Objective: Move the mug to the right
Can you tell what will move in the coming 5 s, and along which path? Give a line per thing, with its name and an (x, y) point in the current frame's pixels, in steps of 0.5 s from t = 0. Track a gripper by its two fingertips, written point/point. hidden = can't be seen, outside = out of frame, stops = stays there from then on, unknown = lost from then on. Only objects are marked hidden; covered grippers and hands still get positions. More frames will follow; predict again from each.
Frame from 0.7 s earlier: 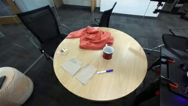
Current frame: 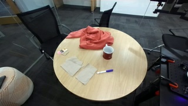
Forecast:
gripper: (168, 3)/(171, 12) (151, 13)/(149, 20) (135, 25)/(130, 31) (130, 35)/(122, 40) (125, 41)/(117, 46) (121, 43)/(113, 47) (121, 43)/(113, 47) (118, 45)/(110, 48) (116, 47)/(108, 50) (116, 49)/(108, 52) (114, 51)/(110, 52)

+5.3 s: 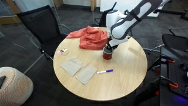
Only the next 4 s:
red mug with white interior: (108, 53) (110, 50) (118, 40) (122, 37) (122, 37) (121, 38) stops
gripper: (112, 52)/(111, 52) (114, 50)/(113, 50) (122, 39)/(121, 40) (128, 36)/(127, 36) (127, 37)/(126, 37) (125, 38)/(124, 38) (125, 38)/(124, 39) (129, 33)/(123, 34) (132, 27)/(124, 29)

